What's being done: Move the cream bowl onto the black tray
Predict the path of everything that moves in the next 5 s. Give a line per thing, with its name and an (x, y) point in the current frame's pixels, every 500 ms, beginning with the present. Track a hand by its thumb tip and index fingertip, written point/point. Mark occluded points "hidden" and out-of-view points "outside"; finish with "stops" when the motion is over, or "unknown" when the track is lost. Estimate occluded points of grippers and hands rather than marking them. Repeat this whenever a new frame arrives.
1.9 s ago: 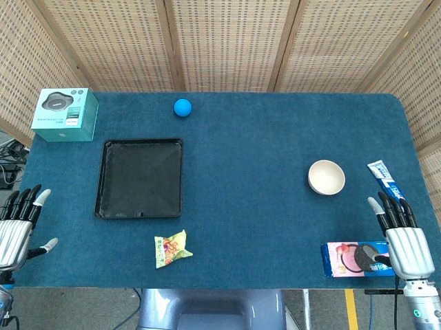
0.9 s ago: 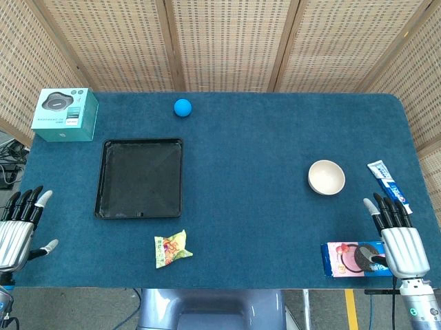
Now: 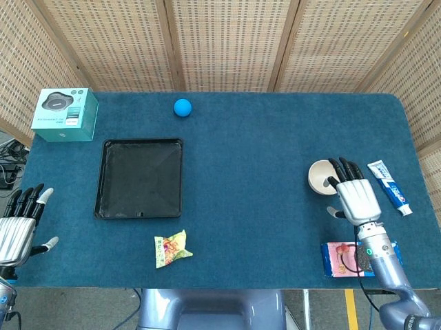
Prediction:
cream bowl: (327, 177) (327, 177) (326, 177) (325, 176) (321, 174) (288, 170) (249, 174) (218, 178) stops
left robot hand: (57, 238)/(52, 189) (54, 237)/(48, 187) (56, 237)/(50, 187) (56, 237)/(52, 188) (56, 237)/(52, 188) (58, 237)/(52, 188) (57, 238)/(51, 188) (56, 238)/(51, 188) (55, 237)/(49, 187) (60, 237)/(54, 188) (69, 240)/(66, 191)
right robot hand: (329, 208)/(326, 183) (320, 201)/(319, 180) (320, 198)/(320, 178) (320, 195)/(321, 178) (317, 194)/(318, 177) (288, 192)/(286, 174) (252, 195)/(247, 174) (226, 196)/(218, 177) (240, 197)/(223, 165) (288, 211)/(277, 167) (331, 234)/(329, 188)

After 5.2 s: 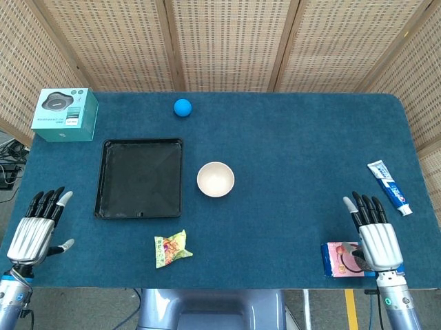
cream bowl: (216, 179) (216, 179) (216, 179) (216, 179) (216, 179) (216, 180) (209, 174) (179, 166) (150, 167) (141, 170) (139, 171)
left robot hand: (73, 241)/(72, 192) (106, 207)/(112, 172) (154, 200)/(164, 177) (182, 201)/(194, 181) (196, 199)/(208, 181) (200, 200)/(211, 183) (195, 193)/(204, 177) (167, 185)/(173, 170) (140, 186)/(144, 171) (127, 189)/(131, 167) (118, 190)/(124, 156)
right robot hand: (344, 244)/(345, 198) (344, 244)/(347, 197) (345, 243)/(349, 196) (348, 241)/(355, 194) (351, 238)/(362, 191) (354, 237)/(365, 190) (356, 236)/(368, 189) (357, 235)/(370, 188) (355, 236)/(368, 189) (353, 237)/(365, 190) (352, 238)/(363, 191)

